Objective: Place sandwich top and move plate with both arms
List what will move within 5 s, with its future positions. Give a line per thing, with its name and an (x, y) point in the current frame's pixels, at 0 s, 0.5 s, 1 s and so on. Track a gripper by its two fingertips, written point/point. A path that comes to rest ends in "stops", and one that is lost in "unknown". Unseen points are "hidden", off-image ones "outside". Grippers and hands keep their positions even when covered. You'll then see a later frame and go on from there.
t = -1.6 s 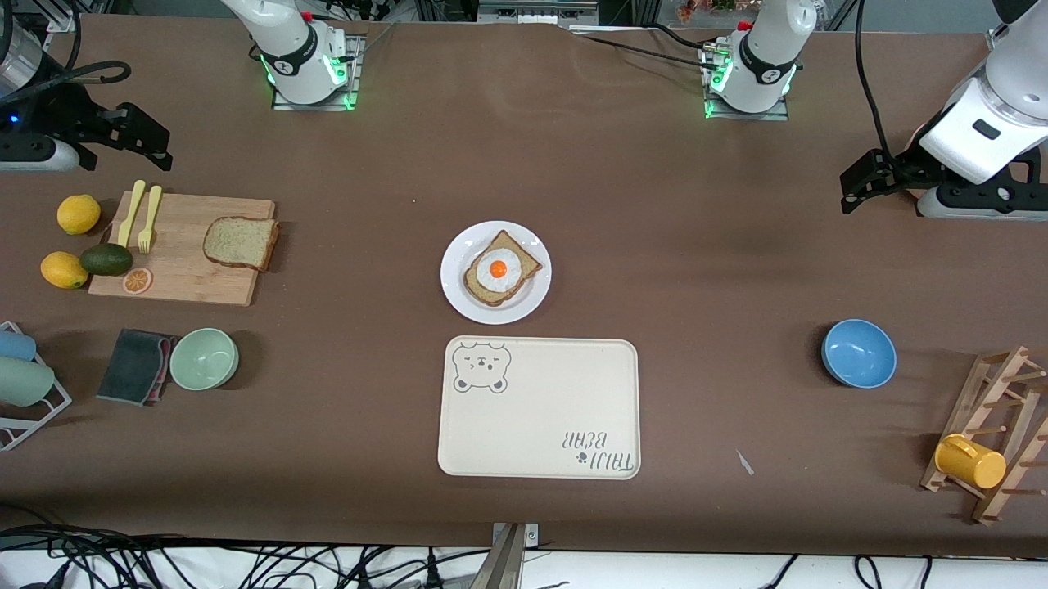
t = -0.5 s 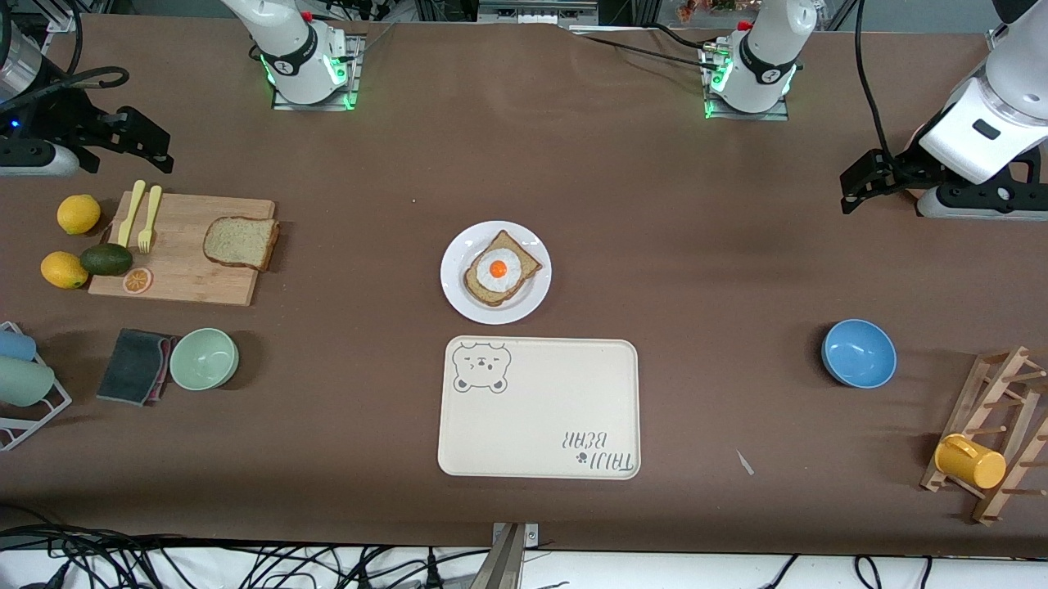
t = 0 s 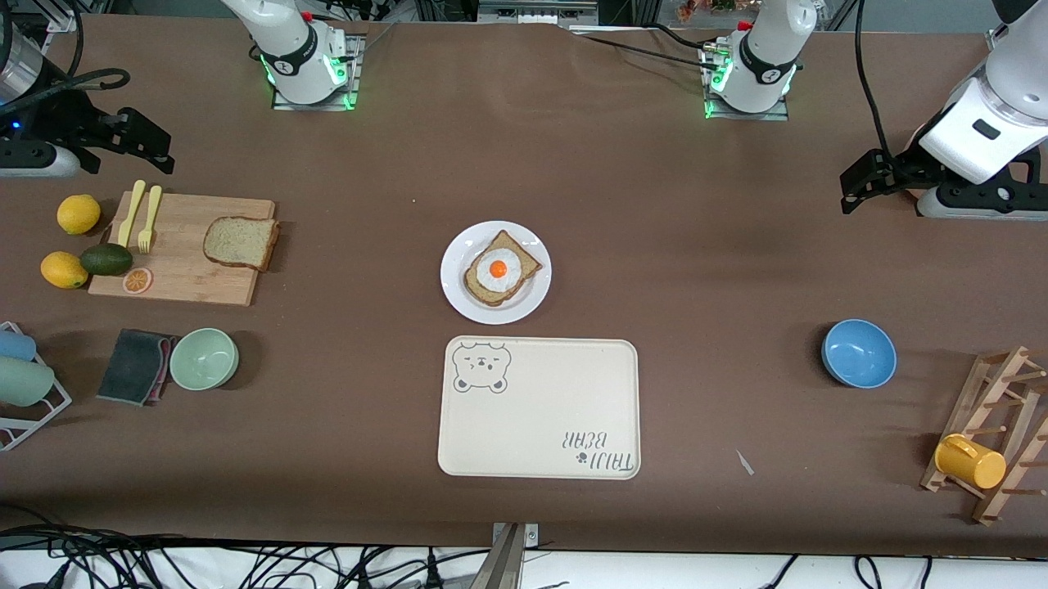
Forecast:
plain bread slice: (241, 242) (241, 242) (241, 242) (241, 242) (241, 242) (241, 242) (241, 242) (241, 242) (241, 242) (239, 242) (259, 260)
robot's right gripper: (100, 167)/(168, 168) (100, 167)/(168, 168) (118, 173)/(183, 173) (187, 207)/(246, 208) (235, 220)/(285, 227) (255, 229)/(297, 241) (253, 233)/(288, 247) (261, 236)/(285, 245) (258, 234)/(278, 242) (262, 234)/(267, 237) (270, 245)/(275, 247)

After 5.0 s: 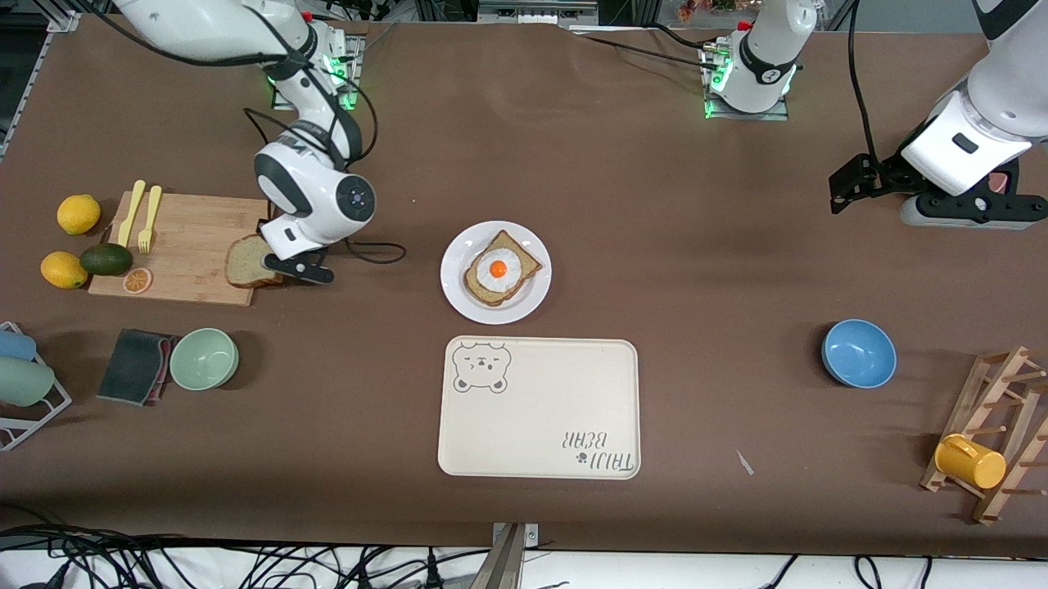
plain bread slice: (260, 262) (364, 254) (424, 255) (456, 262) (489, 269) stops
robot's left gripper: (834, 207)/(900, 211) (834, 207)/(900, 210) (834, 207)/(899, 210) (834, 207)/(899, 210) (834, 207)/(899, 210) (834, 207)/(899, 210) (834, 206)/(899, 210) (832, 206)/(898, 210) (780, 201)/(836, 210) (660, 221)/(704, 234) (580, 267)/(616, 279)
robot's right gripper: (273, 246)/(278, 247) (365, 231)/(369, 231) (486, 240)/(490, 240) (509, 251)/(512, 251) (506, 247)/(508, 246) (505, 241)/(513, 239) (489, 224)/(523, 219) (421, 225)/(475, 219) (308, 196)/(373, 202) (201, 156)/(265, 167) (91, 157)/(149, 172)

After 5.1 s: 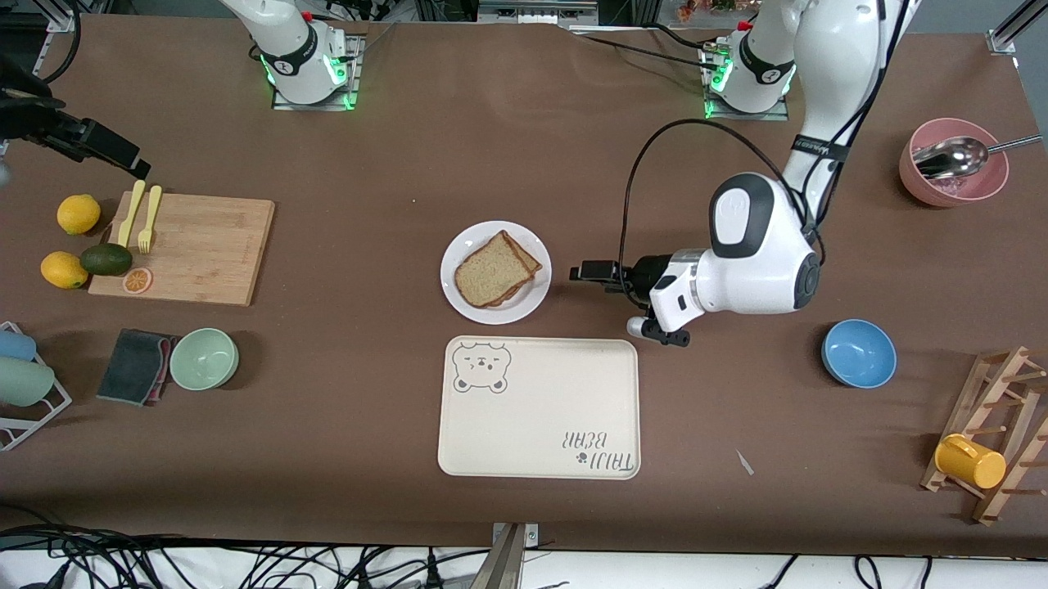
plain bread slice: (493, 272) (493, 272) (493, 272) (493, 272) (492, 271) (491, 271) (490, 270) (488, 270) (481, 270) (501, 303) (520, 353)
white plate: (496, 272) (496, 272) (496, 272) (496, 272) (496, 272) (494, 272) (493, 272) (493, 270) (486, 270) (504, 303) (521, 352)
bread slice with fried egg: (501, 268) (501, 268) (501, 268) (501, 268) (501, 268) (499, 267) (498, 267) (496, 267) (491, 265) (509, 298) (525, 345)
robot's left gripper: (571, 274)/(604, 286) (552, 297)/(571, 306) (551, 297)/(564, 307) (544, 297)/(553, 304) (533, 294)/(541, 302) (532, 294)/(540, 301) (531, 293)/(533, 295) (530, 292)/(531, 293) (525, 289)/(526, 290) (554, 321)/(555, 321) (573, 361)/(574, 362)
robot's right gripper: (86, 157)/(144, 173) (81, 188)/(145, 201) (77, 194)/(142, 205) (79, 189)/(144, 198) (82, 188)/(147, 196) (83, 188)/(149, 196) (83, 188)/(149, 196) (83, 188)/(149, 196) (83, 188)/(148, 195) (80, 185)/(146, 193) (82, 176)/(148, 184)

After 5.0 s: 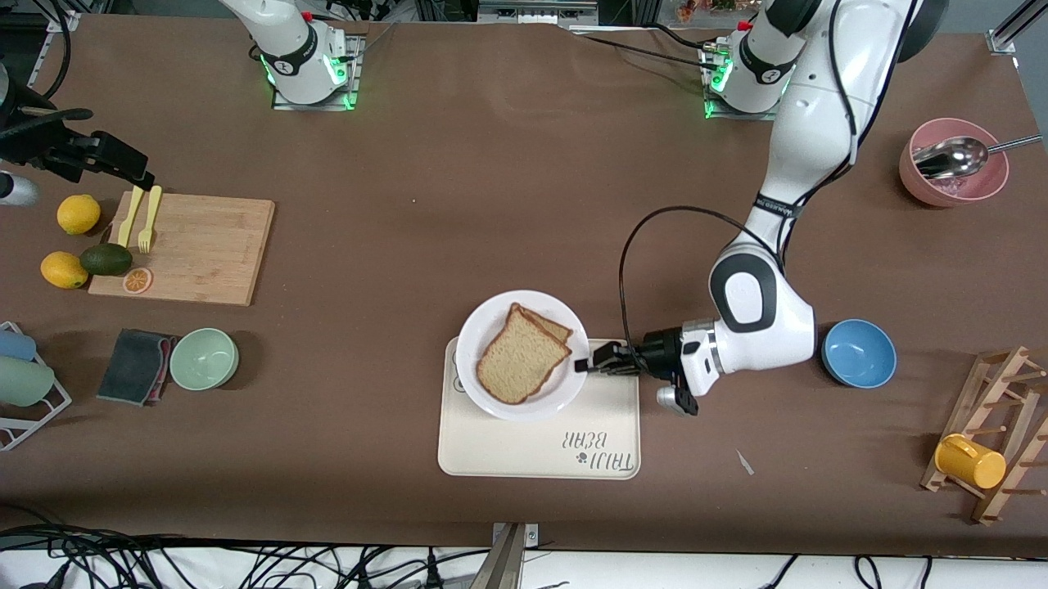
plain bread slice: (521, 357) (526, 377) (530, 395) stops
white plate: (522, 355) (527, 374) (530, 391) stops
bread slice with fried egg: (526, 349) (530, 368) (534, 385) stops
robot's left gripper: (575, 365)/(576, 366) (580, 400)/(581, 401) (579, 399)/(580, 399) (578, 399)/(579, 399) (575, 398)/(587, 401) (576, 399)/(597, 405) (588, 390)/(616, 403) (658, 350)/(692, 370) (727, 296)/(774, 317) (767, 260)/(829, 275) (835, 227)/(903, 236)
robot's right gripper: (82, 176)/(148, 184) (84, 173)/(151, 180) (77, 171)/(144, 178) (75, 173)/(142, 181) (74, 173)/(141, 181) (66, 167)/(134, 175) (61, 170)/(130, 178) (58, 177)/(127, 185) (51, 177)/(122, 182) stops

